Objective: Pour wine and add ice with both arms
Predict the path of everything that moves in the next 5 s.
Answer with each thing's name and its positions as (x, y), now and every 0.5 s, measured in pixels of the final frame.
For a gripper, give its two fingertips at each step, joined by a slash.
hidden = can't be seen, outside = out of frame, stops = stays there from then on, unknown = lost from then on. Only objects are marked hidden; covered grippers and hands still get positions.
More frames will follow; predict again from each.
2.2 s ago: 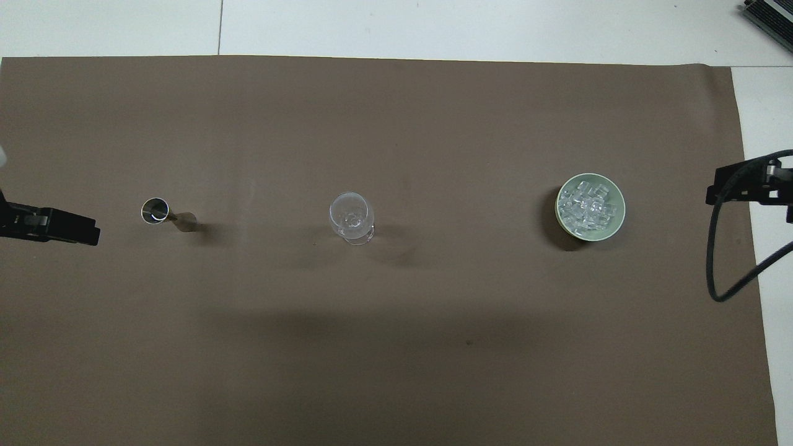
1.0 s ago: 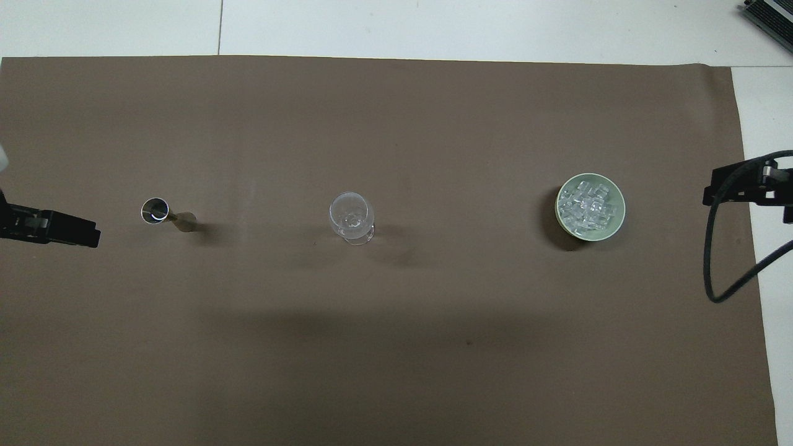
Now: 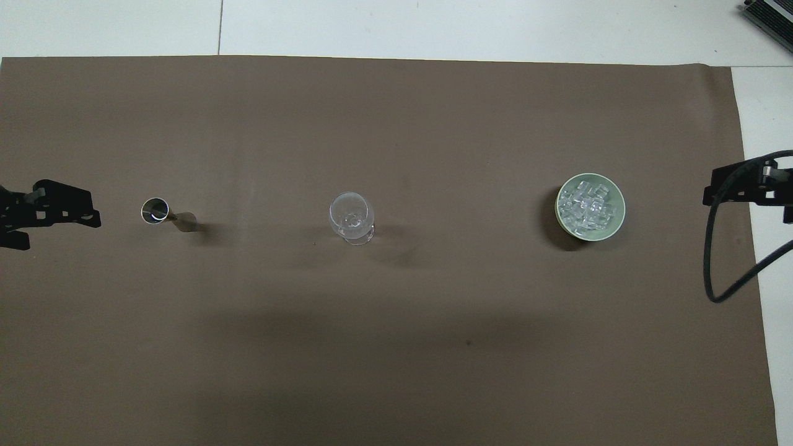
robot's left gripper: (95, 220)/(28, 241) (79, 207)/(27, 251) (79, 198)/(50, 256) (68, 195)/(51, 254) (65, 188)/(61, 243) (54, 190)/(61, 239) (63, 203)/(75, 245) (101, 222)/(108, 266) (136, 214)/(144, 259) (145, 202)/(157, 245) (159, 191)/(174, 232)

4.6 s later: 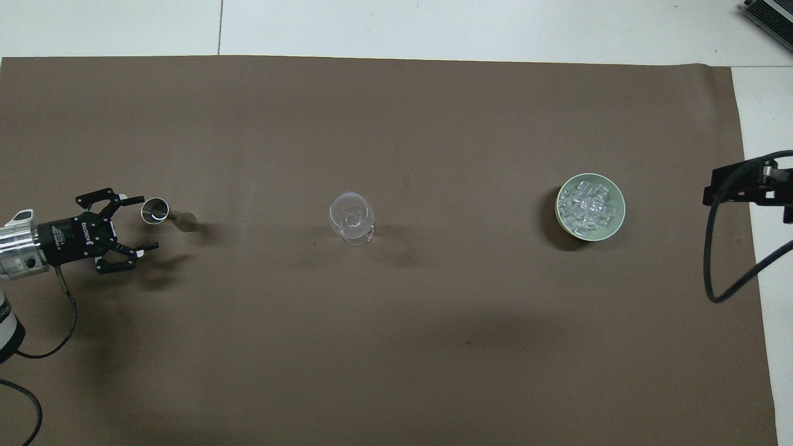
metal jigger: (169, 216) (169, 216) (169, 216) (169, 216) (169, 216) (167, 213) (167, 211) (168, 209) (167, 195) (178, 185) (204, 181)
robot's left gripper: (144, 200)/(157, 243) (159, 190)/(174, 232) (168, 188)/(185, 228) (169, 189)/(185, 228) (173, 192)/(186, 224) (176, 196)/(185, 219) (180, 202)/(184, 212) (181, 202)/(185, 212) (183, 189)/(186, 199) (190, 179)/(194, 189) (211, 172)/(214, 184)

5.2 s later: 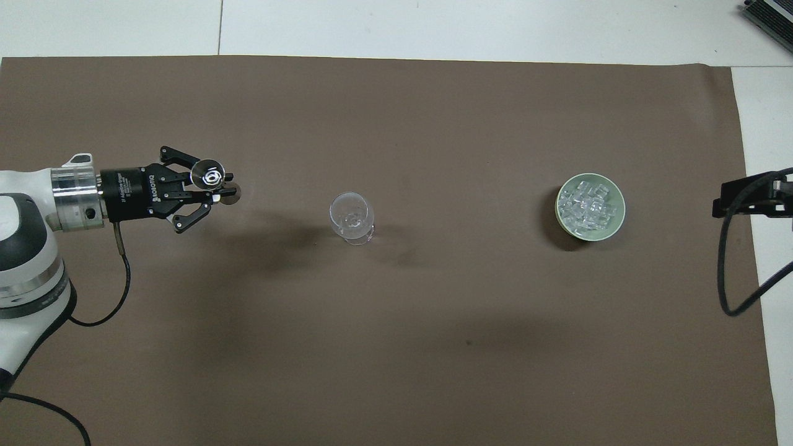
metal jigger: (216, 181) (264, 195) (295, 203) (315, 207) (316, 201) (320, 196) (324, 201) stops
robot's left gripper: (231, 176)/(233, 188) (279, 194)/(280, 206) (304, 204)/(305, 216) (322, 205)/(323, 217) (321, 197)/(322, 209) (324, 188)/(325, 200) (325, 191)/(325, 204) (325, 195)/(324, 207) (321, 194)/(320, 206) stops
robot's right gripper: outside/(720, 209) outside/(730, 214) outside/(732, 220) stops

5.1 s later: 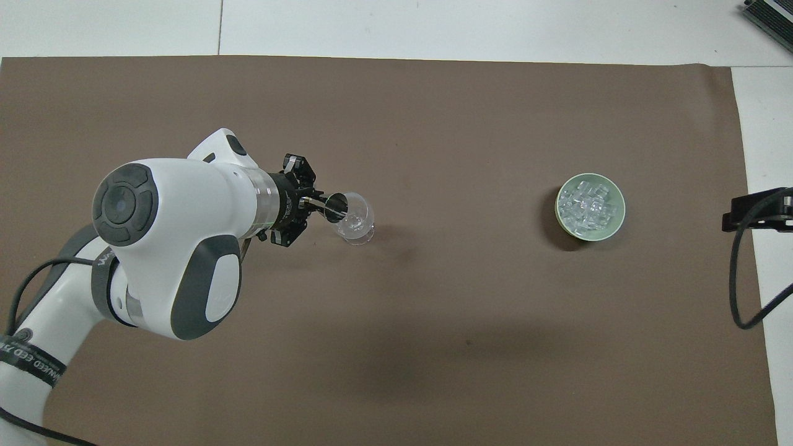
robot's left gripper: (319, 192)/(316, 204) (318, 189)/(315, 201) (314, 189)/(311, 201) (314, 191)/(311, 203) (316, 189)/(312, 201) (315, 185)/(310, 197) (313, 186)/(308, 197) (315, 184)/(310, 196) (313, 180)/(308, 192) stops

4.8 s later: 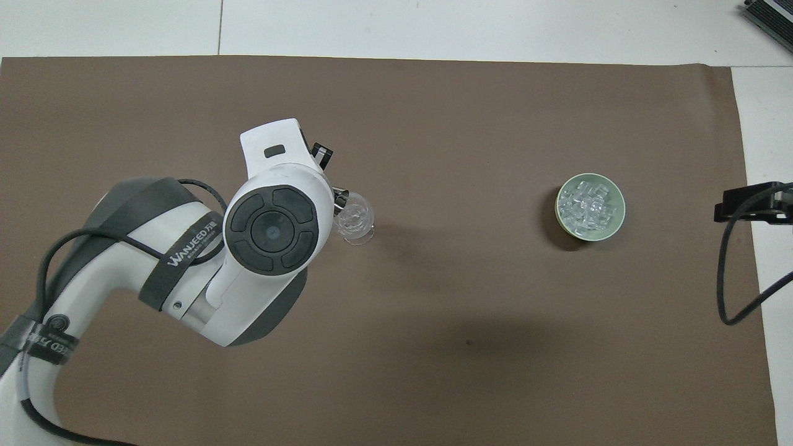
metal jigger: (326, 198) (327, 199) (329, 199) (331, 199) (331, 199) (330, 199) (330, 198) (301, 191) (245, 181) (188, 181) (152, 188)
robot's left gripper: (311, 177)/(306, 188) (313, 176)/(307, 187) (313, 176)/(307, 187) (315, 176)/(309, 187) (315, 176)/(309, 187) (313, 175)/(307, 186) (320, 186)/(316, 198) (297, 184)/(296, 196) (257, 181)/(257, 194) (200, 180)/(202, 192) (165, 185)/(170, 194)
robot's right gripper: outside/(721, 213) (791, 225)/(717, 214) (789, 224)/(714, 214) (789, 225)/(714, 214) (788, 225)/(714, 214) (788, 225)/(714, 214) (773, 220)/(702, 209) (721, 220)/(659, 211) (662, 217)/(610, 213) (642, 213)/(593, 211) (629, 211)/(584, 208)

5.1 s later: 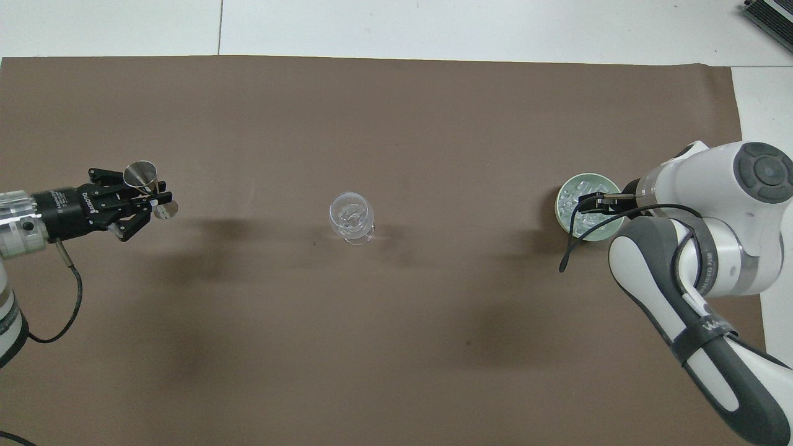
metal jigger: (150, 188) (145, 204) (140, 204) (149, 206) (157, 209) (163, 213) stops
clear ice cube: (580, 203) (580, 203) (580, 203) (579, 203) (579, 201) (591, 190) (605, 186) (613, 192) (545, 189) (414, 193) (329, 200)
robot's left gripper: (165, 186)/(170, 194) (160, 199)/(166, 207) (153, 198)/(160, 205) (166, 201)/(173, 208) (168, 201)/(175, 208) (173, 205)/(180, 211) (171, 203)/(184, 215) (163, 199)/(187, 223) (158, 204)/(183, 240) (124, 223)/(142, 265) (81, 219)/(82, 268)
robot's right gripper: (628, 211)/(583, 209) (610, 207)/(571, 206) (605, 207)/(574, 206) (600, 205)/(573, 205) (595, 206)/(583, 205) (607, 190)/(594, 189) (625, 188)/(611, 187) (648, 197)/(633, 194) (566, 190)/(551, 185) (439, 202)/(424, 196) (365, 210)/(351, 205)

